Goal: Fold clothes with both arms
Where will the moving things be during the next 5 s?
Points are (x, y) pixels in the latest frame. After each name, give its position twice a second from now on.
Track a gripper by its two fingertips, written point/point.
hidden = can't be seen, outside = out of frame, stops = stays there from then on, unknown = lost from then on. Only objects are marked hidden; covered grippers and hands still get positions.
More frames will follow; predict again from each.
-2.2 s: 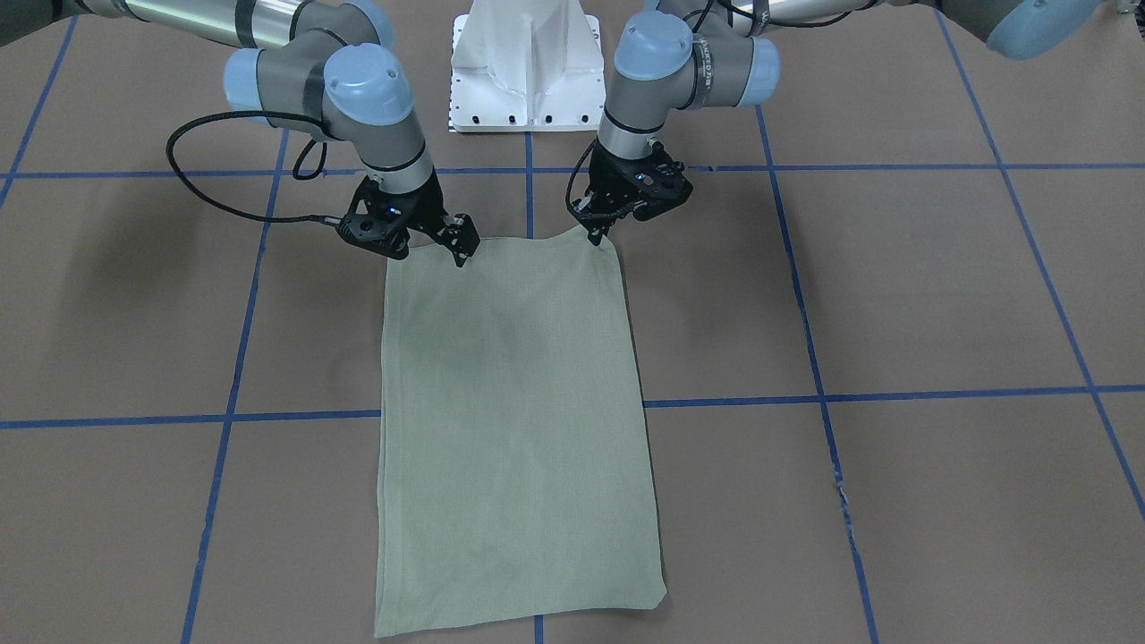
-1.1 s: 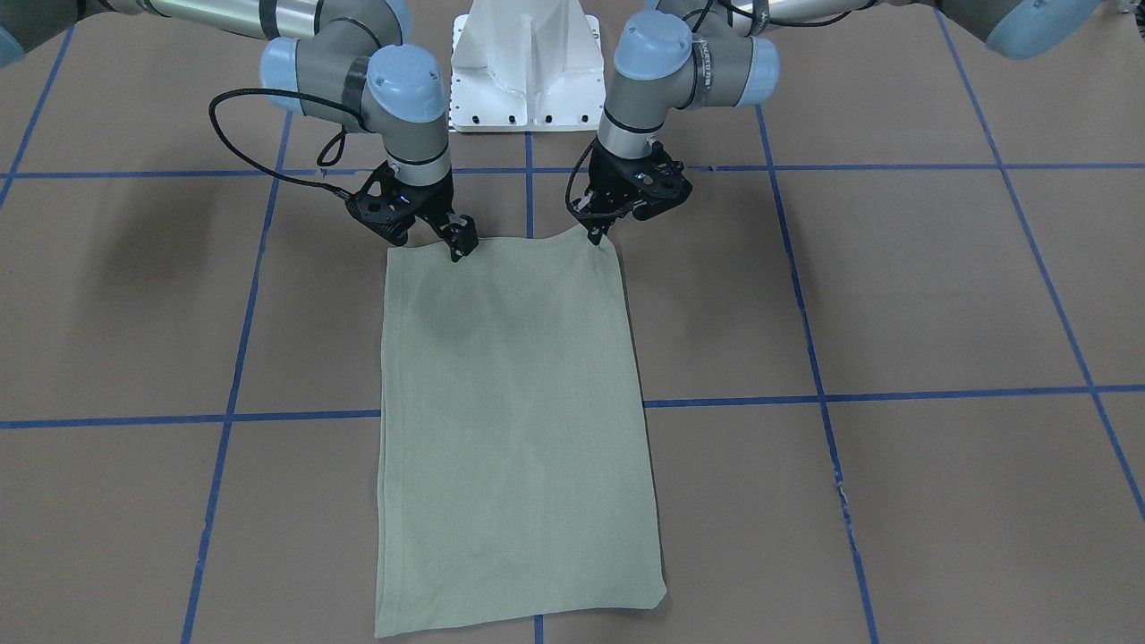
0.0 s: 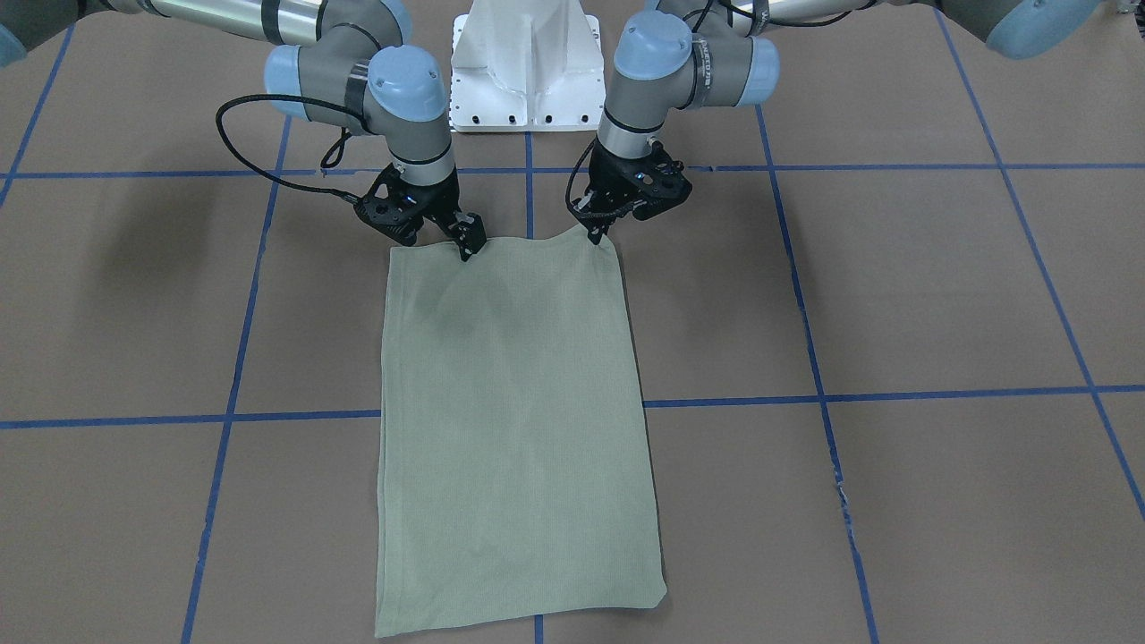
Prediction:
pale green cloth: (515, 435) (515, 434) (515, 433) (516, 432) (518, 423) (520, 415) (531, 355) (533, 333) (536, 327) (541, 363) (542, 381)
robot's left gripper: (595, 241)/(593, 241) (594, 239)/(592, 240) (593, 238)/(591, 239) (594, 237)/(591, 238) (593, 237)/(590, 238) (586, 219)/(584, 220) (589, 149)/(587, 150) (593, 113)/(591, 113) (603, 148)/(601, 149) (614, 240)/(612, 241) (635, 319)/(632, 320)
robot's right gripper: (466, 256)/(421, 230) (468, 260)/(423, 235) (464, 260)/(429, 240) (460, 258)/(435, 244) (451, 252)/(449, 251) (455, 242)/(453, 241) (444, 201)/(442, 200) (447, 154)/(445, 153) (467, 191)/(465, 191) (487, 281)/(485, 280) (497, 360)/(495, 359)

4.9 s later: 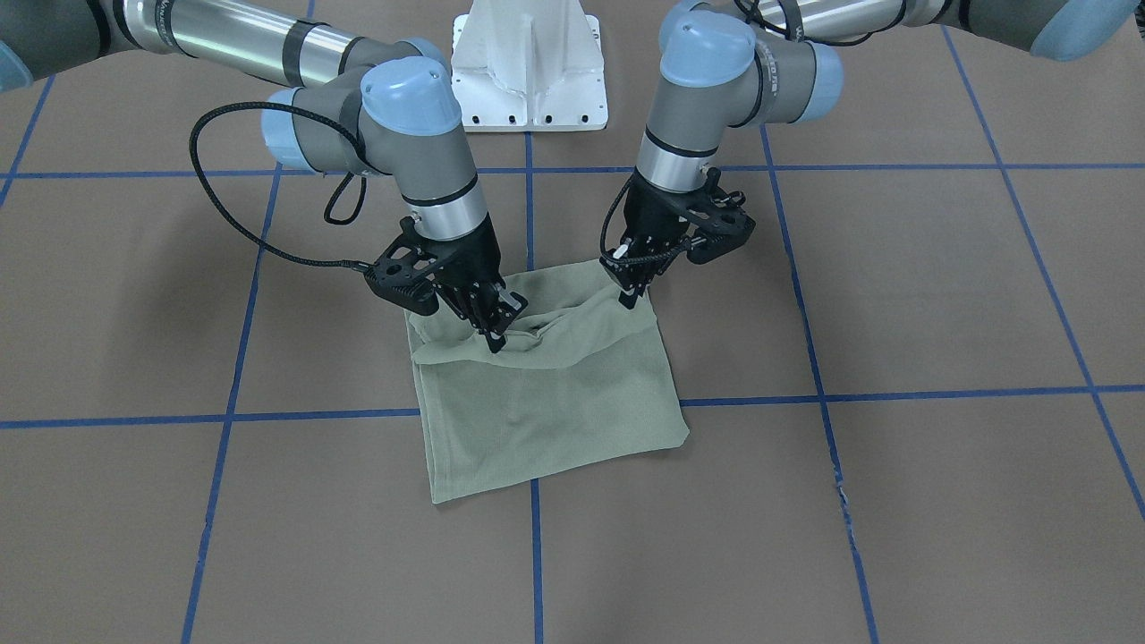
robot's left gripper: (629, 304)/(626, 305) (639, 351)/(637, 352) (682, 405)/(664, 418) (733, 420)/(687, 455) (762, 419)/(712, 451) (789, 413)/(738, 443) (790, 412)/(740, 442) (785, 409)/(734, 439) (782, 402)/(731, 431) (813, 408)/(762, 437) (822, 408)/(772, 438)
robot's right gripper: (497, 347)/(495, 346) (496, 390)/(494, 389) (501, 446)/(476, 431) (502, 476)/(446, 443) (541, 416)/(481, 391) (546, 401)/(481, 391) (533, 439)/(466, 433) (510, 486)/(441, 481) (526, 467)/(453, 462) (559, 379)/(491, 383) (554, 406)/(489, 414)

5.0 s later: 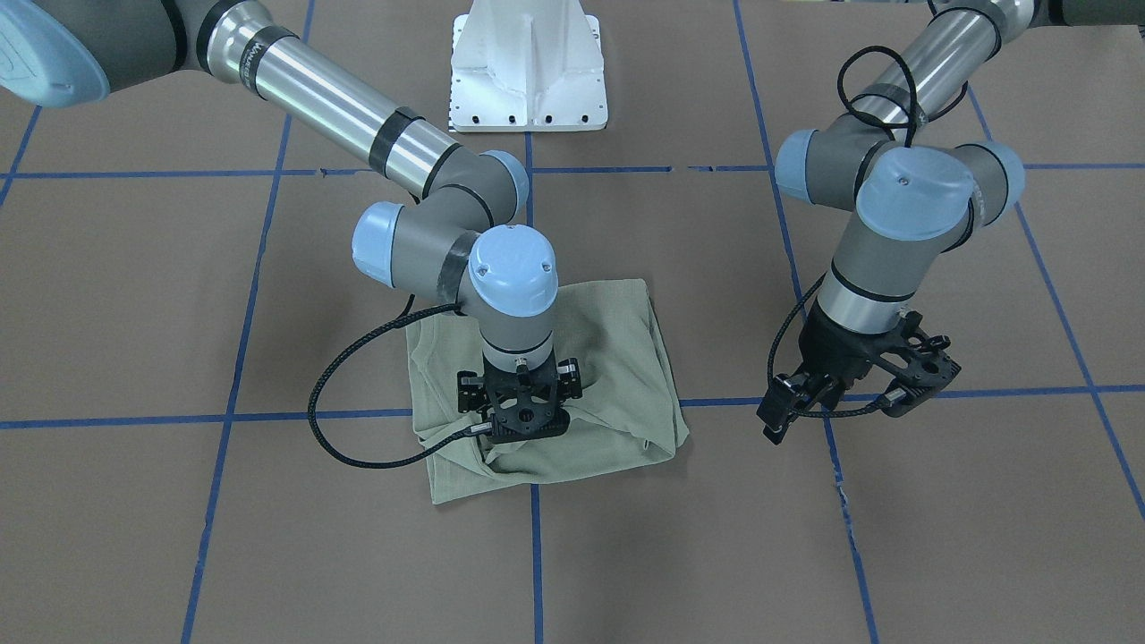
robot's left gripper: (823, 408)/(772, 438) (824, 408)/(773, 437) (823, 406)/(772, 435) (870, 402)/(815, 426) (1026, 331)/(955, 332) outside/(1120, 279) outside outside outside outside outside
robot's right gripper: (554, 407)/(489, 415) (537, 431)/(471, 439) (508, 464)/(438, 472) (459, 488)/(382, 496) (267, 435)/(172, 450) outside outside outside outside outside outside

